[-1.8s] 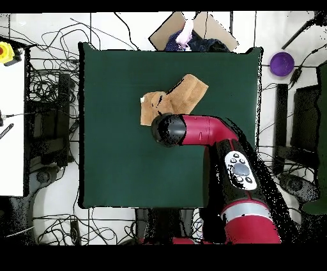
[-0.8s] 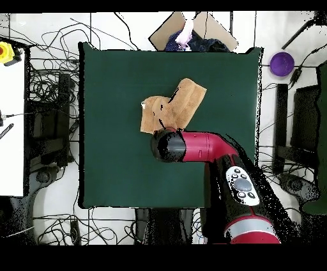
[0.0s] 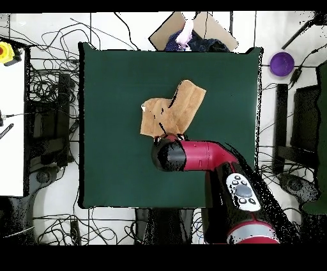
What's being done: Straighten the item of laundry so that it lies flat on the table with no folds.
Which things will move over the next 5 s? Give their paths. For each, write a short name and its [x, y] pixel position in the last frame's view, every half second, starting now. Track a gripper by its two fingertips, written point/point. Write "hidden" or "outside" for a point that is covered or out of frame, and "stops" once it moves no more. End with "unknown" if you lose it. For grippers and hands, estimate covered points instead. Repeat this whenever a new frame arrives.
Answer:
tan towel: [172, 116] [171, 124] [171, 132] [171, 137] stops
gripper: [169, 137]/[169, 137] [169, 144]/[169, 144] [169, 156]/[169, 156] [168, 165]/[168, 165] [167, 164]/[167, 164] [167, 165]/[167, 165] [167, 164]/[167, 164] [168, 164]/[168, 164] stops

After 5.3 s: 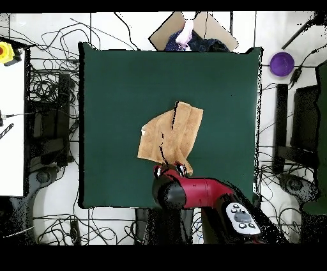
gripper: [163, 164]/[173, 163] [163, 164]/[173, 163] [163, 164]/[172, 162] [164, 161]/[174, 159] [168, 146]/[177, 145] [168, 119]/[178, 118] [164, 105]/[174, 103] [162, 104]/[172, 103] [163, 106]/[173, 105] [148, 114]/[158, 112] [146, 114]/[155, 112]

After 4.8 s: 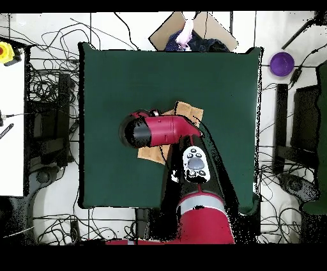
gripper: [143, 115]/[152, 113] [154, 112]/[164, 111] [151, 114]/[161, 112] [149, 115]/[158, 113] [154, 121]/[163, 119] [156, 122]/[165, 121] [152, 117]/[161, 116] [152, 114]/[161, 113] [151, 115]/[160, 114] [152, 116]/[161, 115] [152, 120]/[161, 119]

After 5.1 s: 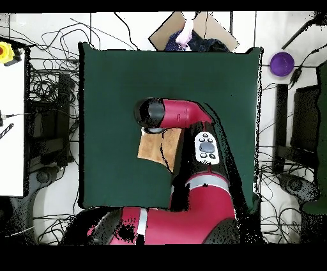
gripper: [152, 119]/[162, 118] [153, 118]/[162, 117] [155, 118]/[164, 117] [155, 119]/[164, 118] [159, 122]/[168, 121] [161, 122]/[170, 122] [163, 122]/[167, 121] stops

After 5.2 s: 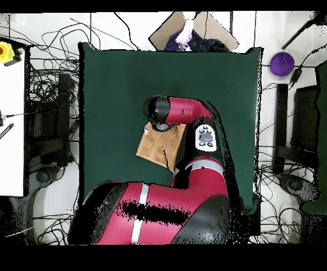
gripper: [164, 121]/[164, 121] [164, 121]/[165, 121] [164, 121]/[171, 121] [168, 122]/[168, 122] stops

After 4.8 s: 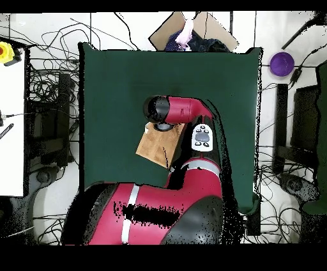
gripper: [168, 120]/[168, 120] [168, 120]/[168, 120] [168, 120]/[168, 120] [168, 121]/[168, 121] [168, 121]/[168, 121] [164, 120]/[173, 119] [164, 119]/[173, 118] [165, 116]/[173, 115] [165, 107]/[173, 106] [168, 107]/[177, 107] [174, 113]/[182, 116]

